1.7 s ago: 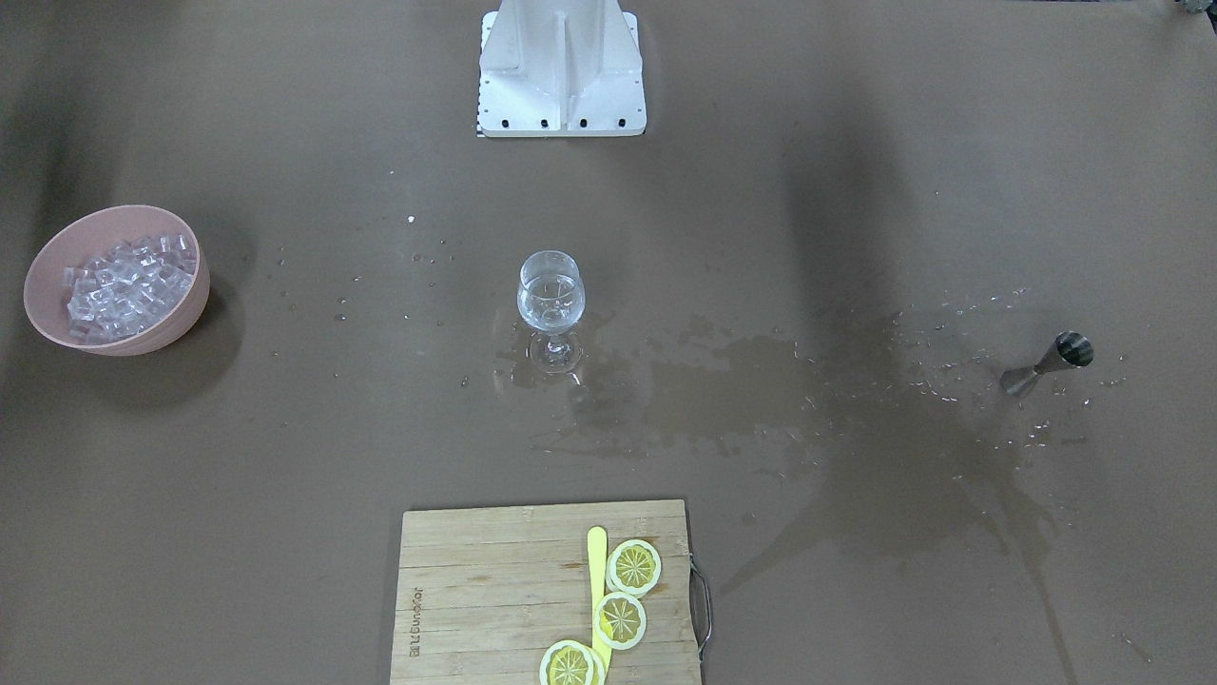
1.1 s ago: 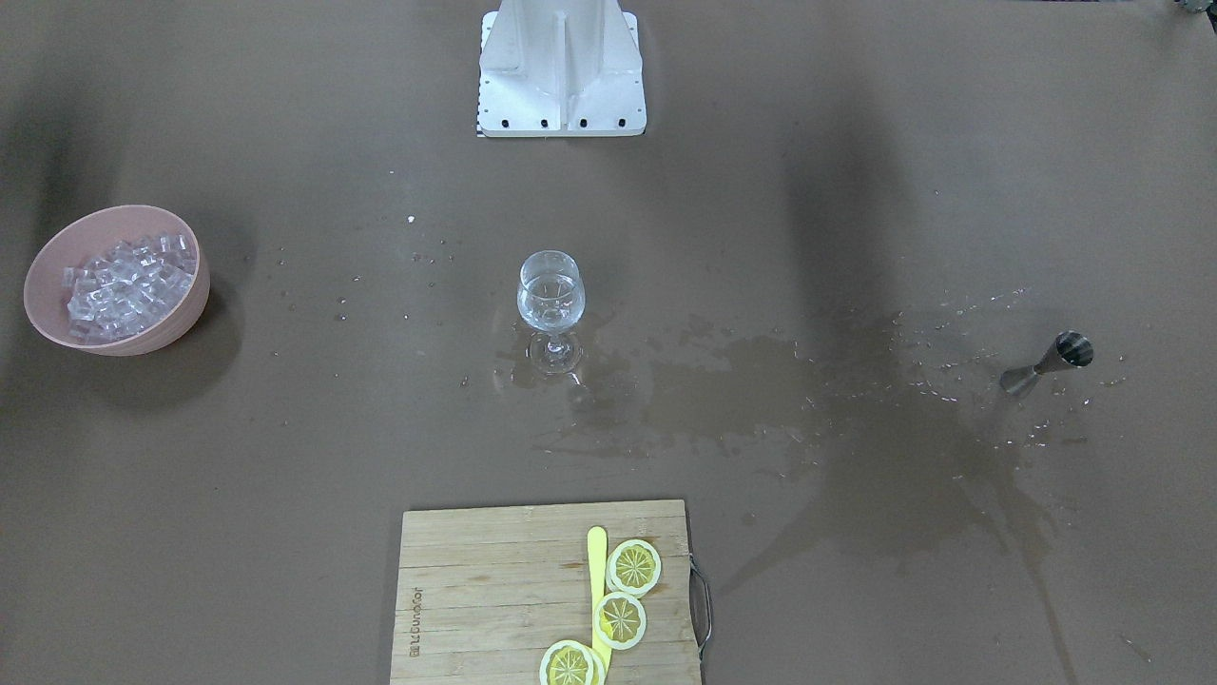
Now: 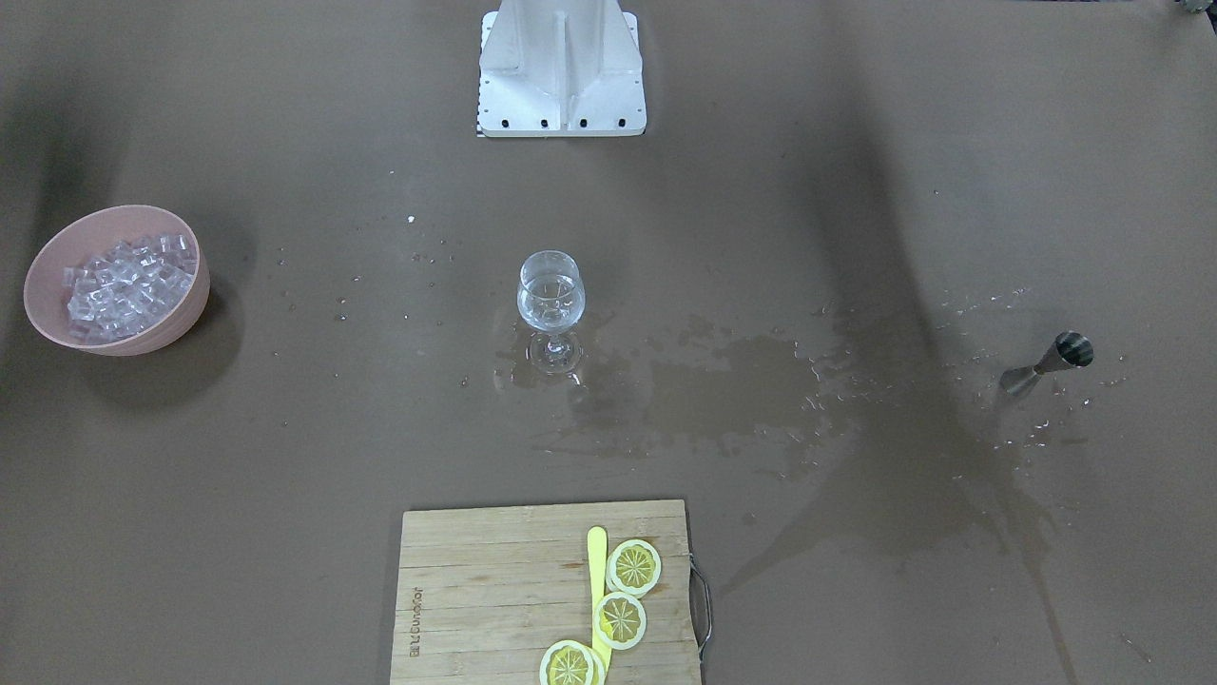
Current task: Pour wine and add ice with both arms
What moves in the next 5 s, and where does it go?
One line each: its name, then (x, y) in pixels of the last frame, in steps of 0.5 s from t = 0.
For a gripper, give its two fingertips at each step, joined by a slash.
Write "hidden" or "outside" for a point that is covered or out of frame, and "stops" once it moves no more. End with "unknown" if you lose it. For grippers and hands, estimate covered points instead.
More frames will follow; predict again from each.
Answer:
robot's left gripper: outside outside/(1215, 190) outside/(1169, 216) (1177, 249)/(1123, 239) (1156, 265)/(1102, 260) (1136, 278)/(1079, 277) (1103, 302)/(1043, 303) (1090, 328)/(1028, 332) (1086, 347)/(1024, 352) (1078, 359)/(1019, 364) (1084, 370)/(1025, 376)

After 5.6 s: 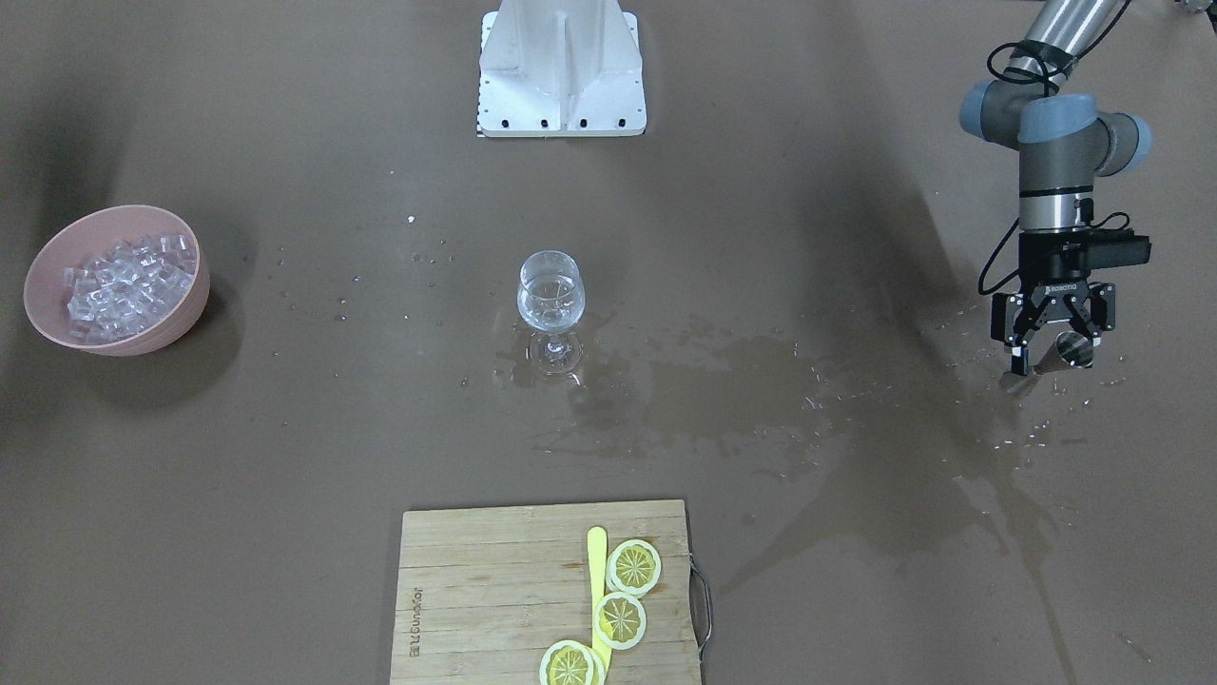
steel jigger: (1046, 365) (1046, 365) (1046, 365) (1046, 366) (1047, 367) (997, 355) (912, 355) (822, 357) (749, 352) (714, 336) (679, 316)
robot's left gripper: (1081, 369)/(1020, 376) (1082, 370)/(1021, 378) (1074, 377)/(1019, 384) (1069, 380)/(1023, 386) (1048, 385)/(1034, 387) (995, 377)/(980, 376) (887, 373)/(872, 370) (789, 391)/(772, 385) (742, 383)/(724, 376) (709, 370)/(691, 361) (672, 344)/(654, 338)

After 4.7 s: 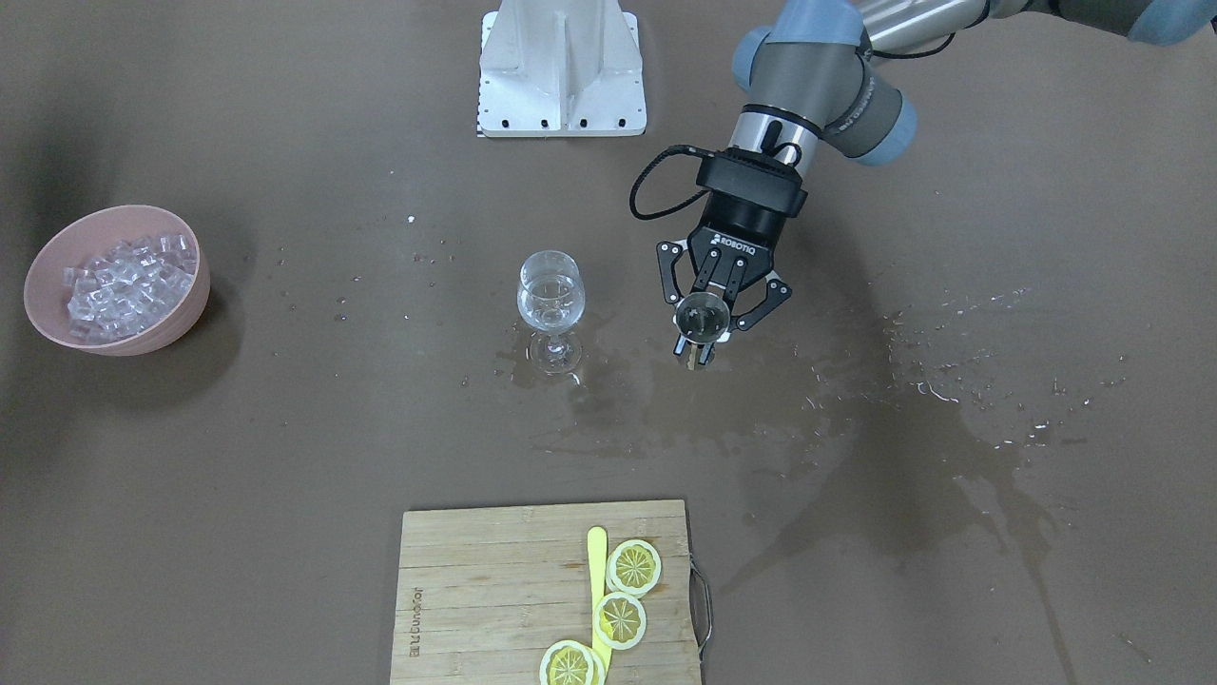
steel jigger: (700, 329) (665, 307) (654, 303) (646, 300) (630, 293) (614, 286) stops
robot's left gripper: (700, 366)/(681, 358) (663, 338)/(646, 331) (660, 336)/(644, 330) (650, 330)/(636, 324) (623, 314)/(610, 308) (617, 315)/(606, 310) (616, 319)/(606, 314) stops

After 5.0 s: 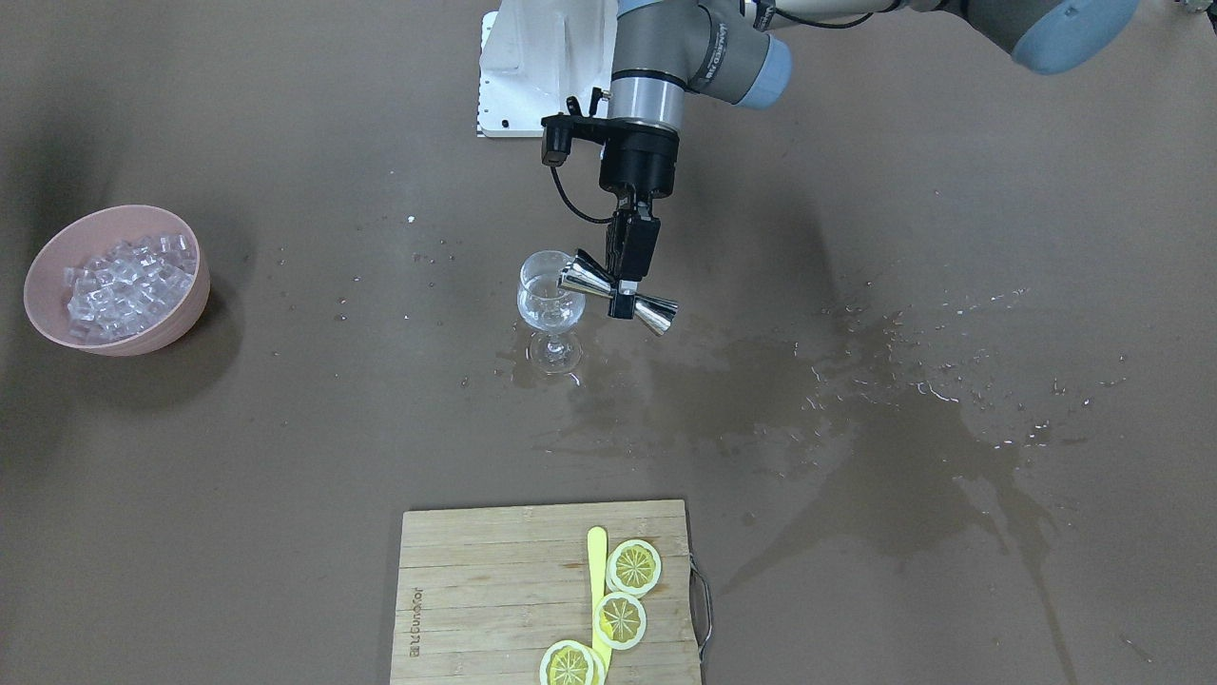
steel jigger: (618, 293) (615, 286) (613, 280) (612, 274) (670, 292) (769, 325) (866, 358) (980, 397) (1118, 443) (1184, 470) (1167, 473)
robot's left gripper: (618, 317)/(615, 316) (609, 312)/(608, 312) (611, 310)/(612, 310) (618, 303)/(620, 303) (615, 297)/(615, 297) (721, 323)/(708, 323) (868, 386)/(848, 385) (1015, 452)/(995, 452) (1155, 481)/(1136, 481) (1205, 495)/(1188, 499) (1167, 506)/(1151, 510)

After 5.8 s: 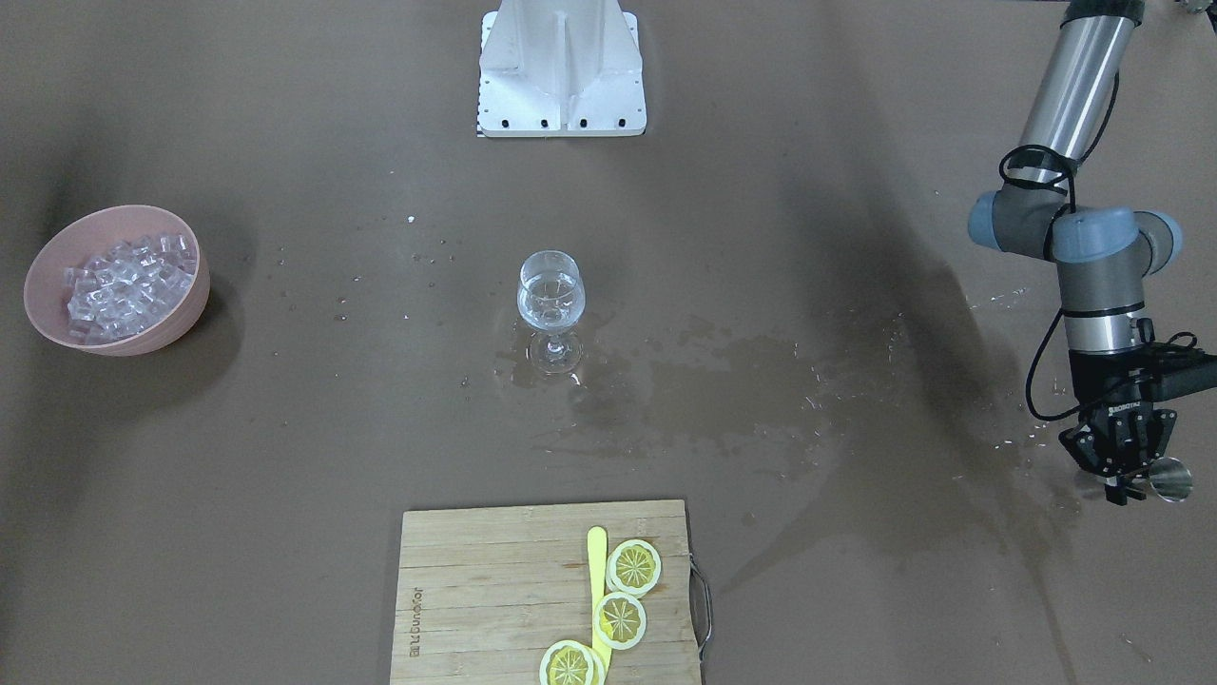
steel jigger: (1139, 479) (1119, 481) (1115, 476) stops
robot's left gripper: (1129, 499)/(1114, 503) (1125, 498)/(1108, 502) (1126, 484)/(1078, 496) (1118, 443)/(1053, 450) (1141, 403)/(1078, 406) (1186, 367)/(1116, 366) (1212, 315)/(1140, 310) outside/(1190, 266) outside/(1197, 246) outside/(1191, 237) outside/(1190, 237)
robot's right gripper: outside outside outside outside outside outside outside outside outside (30, 259)/outside (103, 249)/(26, 275)

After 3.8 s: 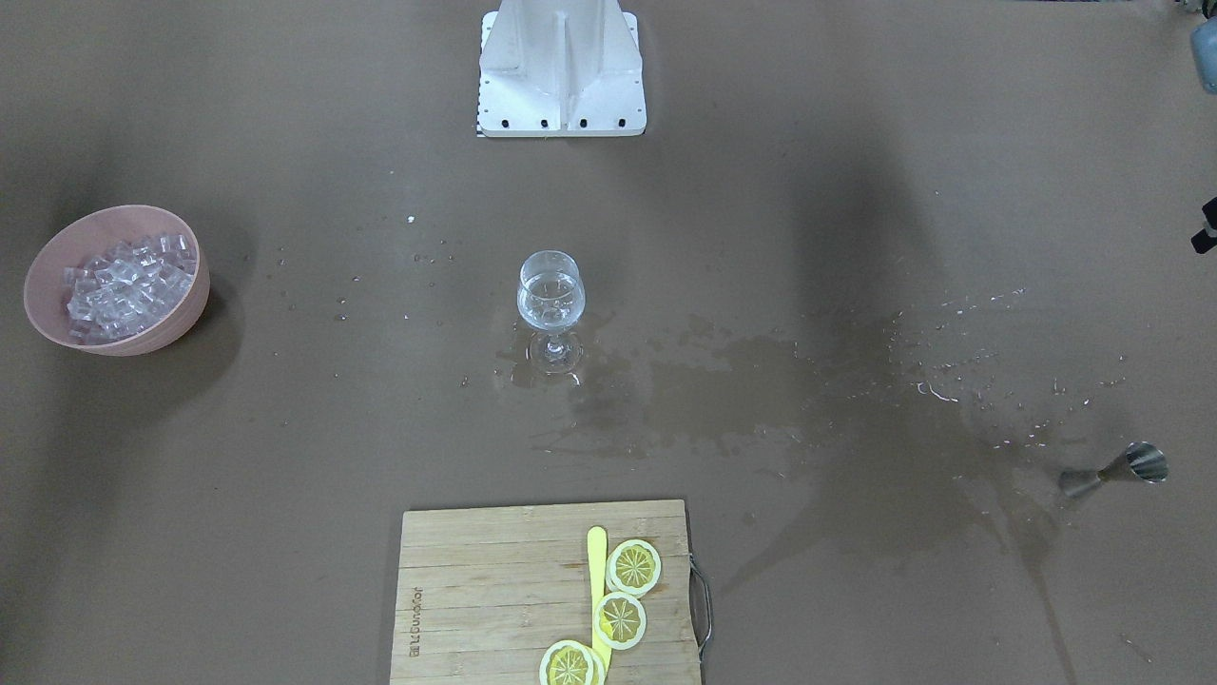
robot's right gripper: outside outside (86, 250)/(6, 275) (127, 244)/(56, 274) (141, 246)/(74, 277) (150, 251)/(85, 280) (151, 256)/(97, 281) (153, 258)/(101, 283) (147, 265)/(112, 281) (142, 268)/(119, 280) (125, 253)/(100, 264)

